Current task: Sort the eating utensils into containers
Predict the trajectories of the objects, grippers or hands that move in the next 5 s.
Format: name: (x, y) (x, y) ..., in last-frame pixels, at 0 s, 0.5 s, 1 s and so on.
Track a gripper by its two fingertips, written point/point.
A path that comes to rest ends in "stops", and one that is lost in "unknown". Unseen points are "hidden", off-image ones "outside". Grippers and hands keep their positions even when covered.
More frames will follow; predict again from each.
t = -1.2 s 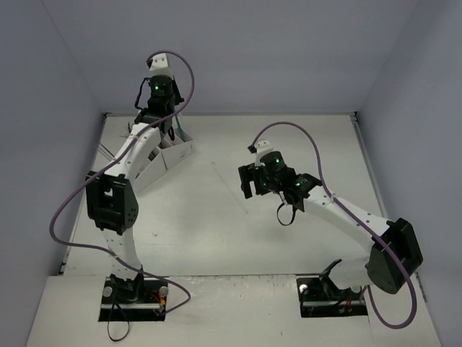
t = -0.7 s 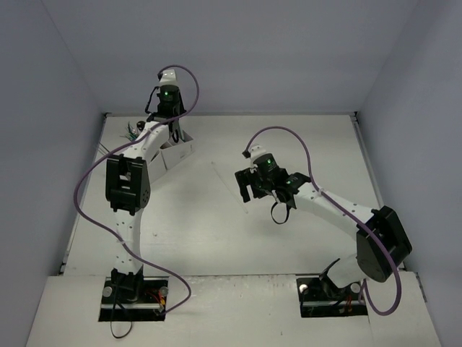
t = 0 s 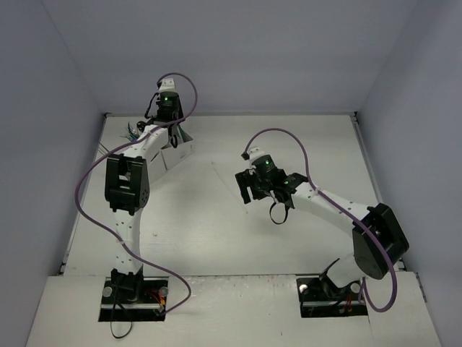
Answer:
white chopstick: (230, 188) (230, 188) (230, 188) (230, 188) (226, 185) (211, 169) (208, 160) (201, 143) (191, 124) (184, 124) (177, 124)
robot's left gripper: (171, 115)/(178, 114) (163, 112)/(179, 108) (175, 123)/(196, 121) (180, 170)/(199, 168) (183, 179)/(202, 176) (194, 173)/(211, 168) (205, 159)/(214, 156) (205, 146)/(208, 146) (179, 107)/(182, 106) (174, 107)/(177, 107) (172, 124)/(177, 123)
robot's right gripper: (242, 195)/(260, 187) (242, 202)/(256, 195) (240, 201)/(249, 196) (238, 204)/(244, 201) (233, 201)/(235, 200) (219, 185)/(221, 183) (217, 181)/(219, 179) (212, 182)/(228, 172) (234, 178)/(255, 170) (237, 183)/(258, 174) (238, 184)/(258, 176)

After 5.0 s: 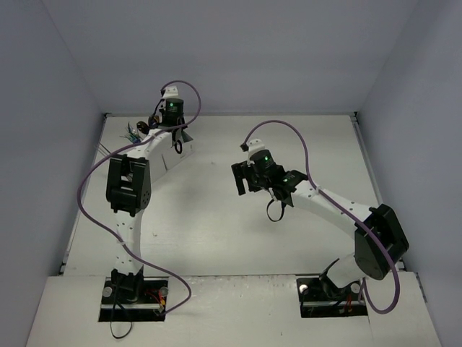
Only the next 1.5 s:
robot's left gripper: (172, 123)/(177, 122) (161, 112)/(176, 108) (125, 117)/(157, 113) (66, 197)/(105, 188)
robot's right gripper: (237, 184)/(258, 176) (241, 183)/(262, 175) (265, 164)/(296, 158) (306, 167)/(340, 167)

